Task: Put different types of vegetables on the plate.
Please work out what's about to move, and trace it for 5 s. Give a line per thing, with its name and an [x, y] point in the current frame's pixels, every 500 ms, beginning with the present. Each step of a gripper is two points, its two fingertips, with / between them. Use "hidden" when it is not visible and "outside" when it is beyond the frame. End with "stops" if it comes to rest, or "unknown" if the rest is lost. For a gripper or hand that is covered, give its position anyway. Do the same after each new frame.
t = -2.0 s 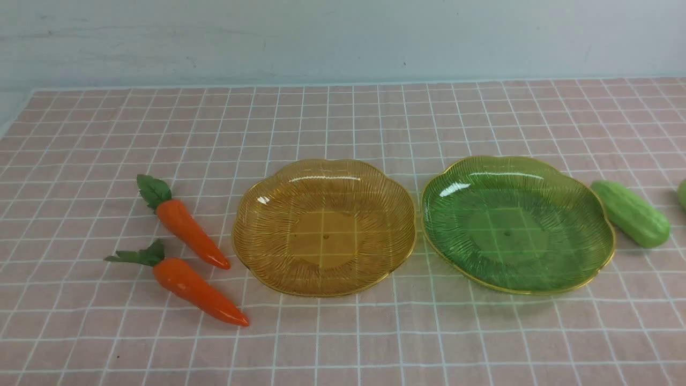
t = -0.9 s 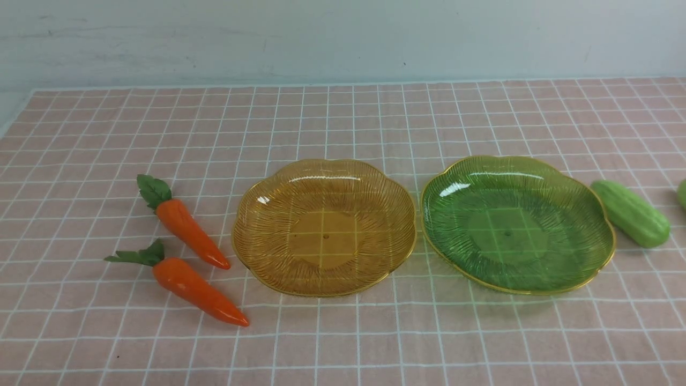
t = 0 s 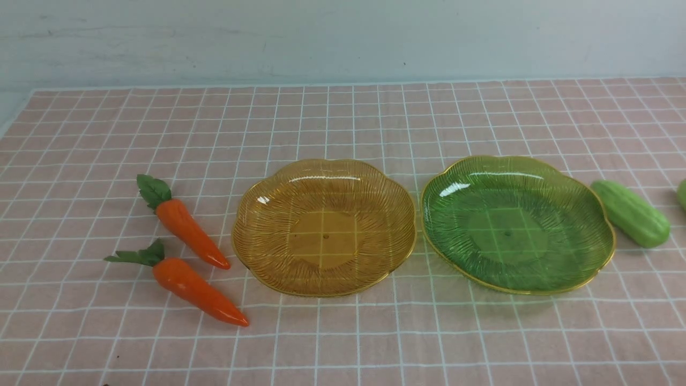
green cucumber: [631, 213] [631, 213] [631, 213] [631, 213] [631, 213] [639, 212] [629, 212] [571, 218] [514, 224] [503, 225] [503, 225]
robot's left gripper: [101, 382]/[101, 382] [146, 372]/[146, 372] [140, 382]/[144, 381] [135, 383]/[147, 380] [135, 383]/[147, 380] [135, 383]/[147, 380] [135, 384]/[147, 381] [135, 382]/[147, 380] [135, 382]/[147, 380] stops
robot's right gripper: outside outside [683, 214]/outside [649, 202]/outside [623, 221]/[668, 211] [619, 238]/[659, 227] [553, 193]/[586, 191] [513, 223]/[560, 197] [642, 205]/outside outside outside

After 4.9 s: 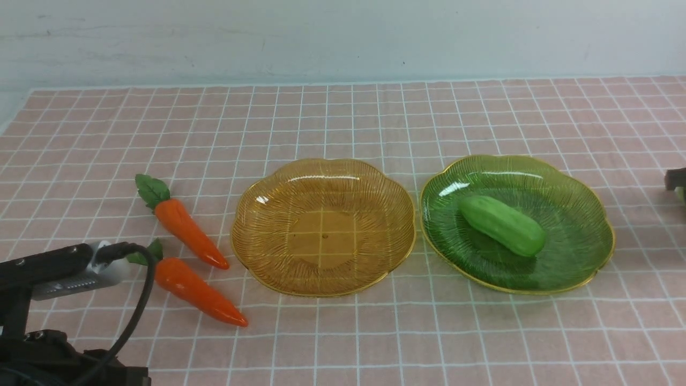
orange carrot: [184, 283] [184, 283] [184, 283] [183, 282] [182, 279] [180, 277] [217, 223] [270, 207] [298, 219] [309, 218] [309, 218]
orange carrot: [181, 222] [181, 222] [181, 222] [181, 222] [181, 222] [181, 222] [181, 222] [181, 222] [181, 222] [180, 225] [193, 185]
green cucumber: [684, 196] [685, 148] [572, 181] [533, 194] [541, 193] [550, 192] stops
robot's left gripper: [135, 378]/[146, 375] [135, 376]/[146, 373] [123, 380]/[143, 374] [119, 353]/[156, 334] [168, 287]/[194, 265] [176, 283]/[192, 269] [174, 191]/[189, 184] [265, 189]/[286, 183] [161, 190]/[201, 170] [169, 226]/[194, 210] [173, 209]/[188, 202]
robot's right gripper: outside outside [531, 187]/[562, 186] [511, 201]/[563, 197] [508, 208]/[550, 207] [503, 207]/[544, 208] [495, 207]/[536, 209] [491, 206]/[531, 209] [495, 207]/[535, 208] stops

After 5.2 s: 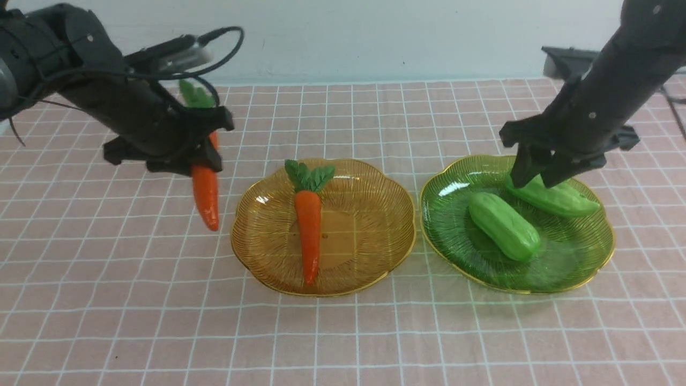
orange carrot: [203, 157] [337, 200] [339, 212] [336, 221] stops
robot's left gripper: [197, 156]/[211, 151] [330, 193]/[345, 194] [333, 182]/[365, 182] [348, 152]/[349, 152] [342, 140]/[342, 140] [286, 80]/[286, 80] [85, 178]/[85, 178] [100, 313]/[100, 314] [105, 346]/[105, 346] outside outside
robot's right gripper: [526, 171]/[545, 171] [616, 110]/[616, 110] outside outside outside outside outside stops

